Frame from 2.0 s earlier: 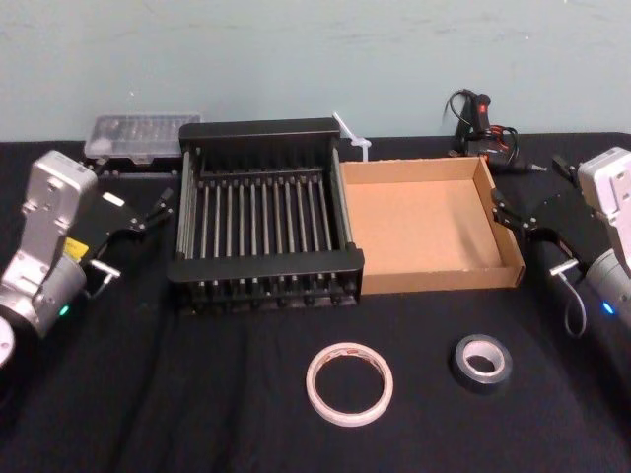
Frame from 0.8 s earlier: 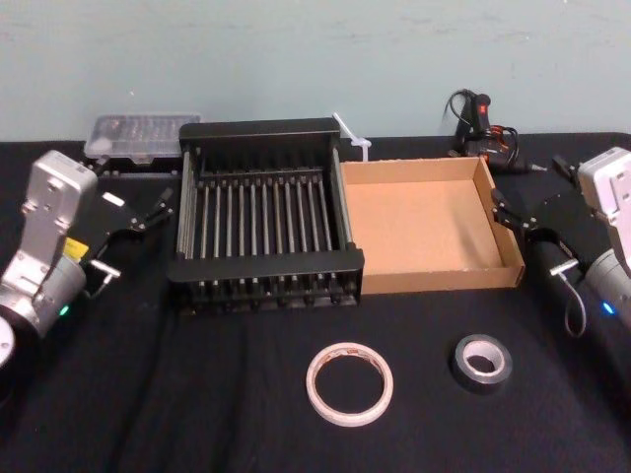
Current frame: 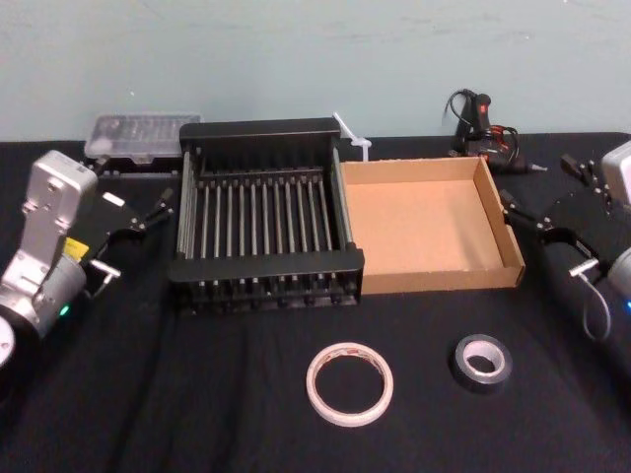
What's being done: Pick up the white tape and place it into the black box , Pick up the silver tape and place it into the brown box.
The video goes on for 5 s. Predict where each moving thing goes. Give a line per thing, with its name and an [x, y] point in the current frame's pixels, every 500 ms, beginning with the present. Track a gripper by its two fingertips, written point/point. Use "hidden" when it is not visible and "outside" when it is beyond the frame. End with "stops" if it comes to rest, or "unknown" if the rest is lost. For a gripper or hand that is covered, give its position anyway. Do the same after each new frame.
silver tape roll: [482, 364] [486, 365] [486, 365] [486, 365] [486, 365] [486, 365] [486, 365] [485, 364] [481, 363] [486, 356] [492, 354]
robot's right gripper: [512, 193]/[570, 164] [517, 235]/[573, 203] [513, 295]/[564, 260] [503, 330]/[550, 295] [493, 344]/[539, 311] [489, 352]/[533, 320] [486, 352]/[530, 321] [483, 352]/[527, 322] [484, 353]/[527, 322] [492, 346]/[517, 328] [503, 341]/[512, 335]

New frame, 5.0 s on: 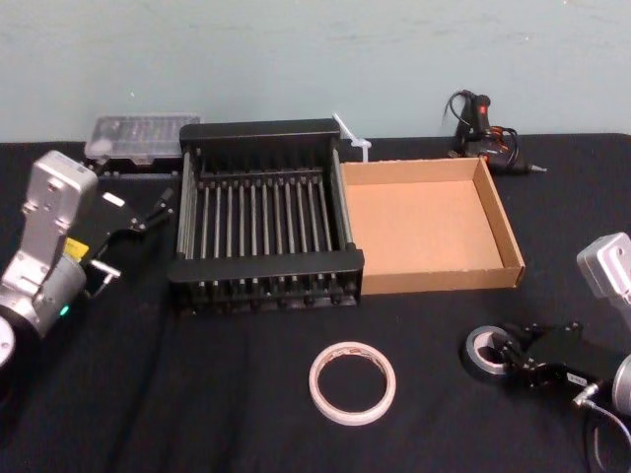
silver tape roll: [492, 354] [491, 351] [490, 329] [487, 276] [461, 241] [427, 215] [385, 202] [349, 200] [340, 195] [371, 185] [407, 184]
robot's right gripper: [503, 341]/[512, 335] [503, 341]/[511, 335] [504, 316]/[512, 311] [504, 260]/[513, 255] [482, 223]/[490, 218] [439, 198]/[447, 193] [395, 185]/[403, 179] [355, 182]/[362, 176] [338, 182]/[345, 175] [379, 165]/[387, 159] [419, 174]/[427, 169]

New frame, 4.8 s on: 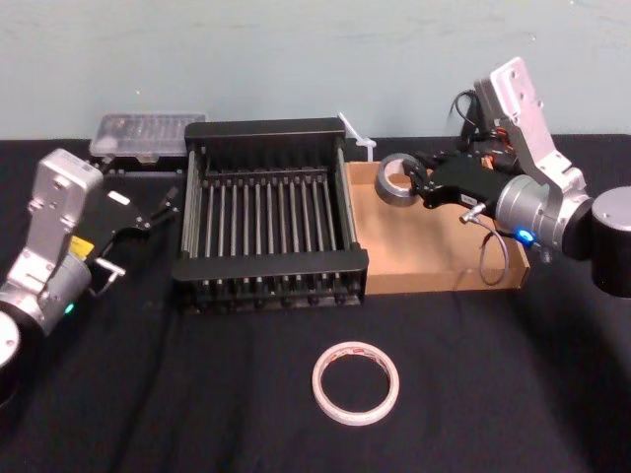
silver tape roll: [401, 179] [415, 191] [412, 207] [410, 216] stops
robot's right gripper: [411, 166]/[420, 162] [424, 178]/[432, 174] [421, 179]/[433, 172] [408, 184]/[441, 165] [403, 187]/[447, 162] [411, 195]/[456, 169] [410, 266]/[449, 230] [378, 326]/[411, 281] [366, 357]/[396, 308] [362, 368]/[391, 319] [360, 374]/[389, 326]

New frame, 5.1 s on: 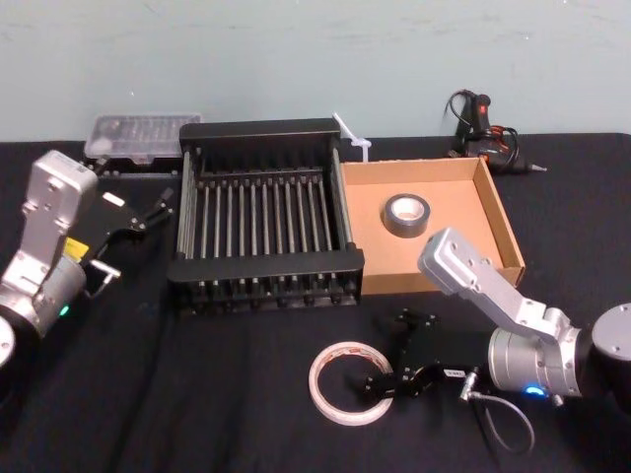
white tape roll: [352, 383] [354, 383] [355, 383] [355, 383] [355, 383] [353, 385] [361, 393] [364, 392] [375, 374] [408, 335] [428, 287]
robot's right gripper: [360, 375]/[388, 327] [359, 379]/[386, 331] [359, 381]/[386, 333] [359, 381]/[386, 333] [360, 377]/[383, 336] [367, 366]/[378, 346] [374, 359]/[377, 353] [374, 359]/[377, 354] [382, 342]/[385, 337] [427, 304]/[431, 299] [458, 261]/[463, 257]

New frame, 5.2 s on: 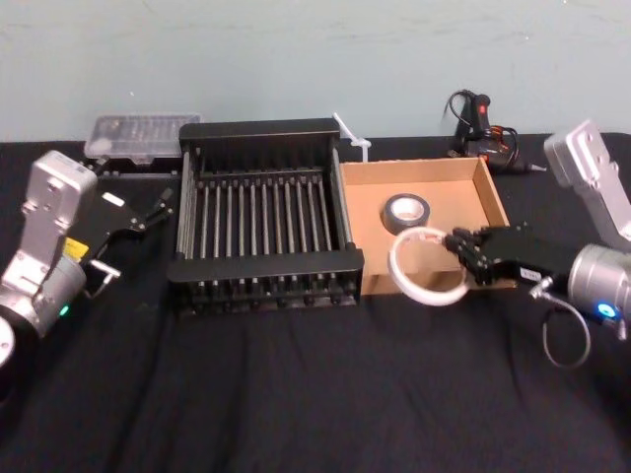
white tape roll: [431, 266] [400, 229] [370, 216] [340, 203] [316, 200] [313, 230] [308, 242] stops
robot's right gripper: [456, 241]/[461, 238] [426, 204]/[431, 201] [388, 181]/[392, 177] [350, 170]/[355, 166] [341, 166]/[345, 163] [336, 169]/[347, 160] [326, 177]/[355, 152] [344, 160]/[386, 128] [432, 161]/[483, 126] [477, 201]/[533, 172] [483, 201]/[540, 174]

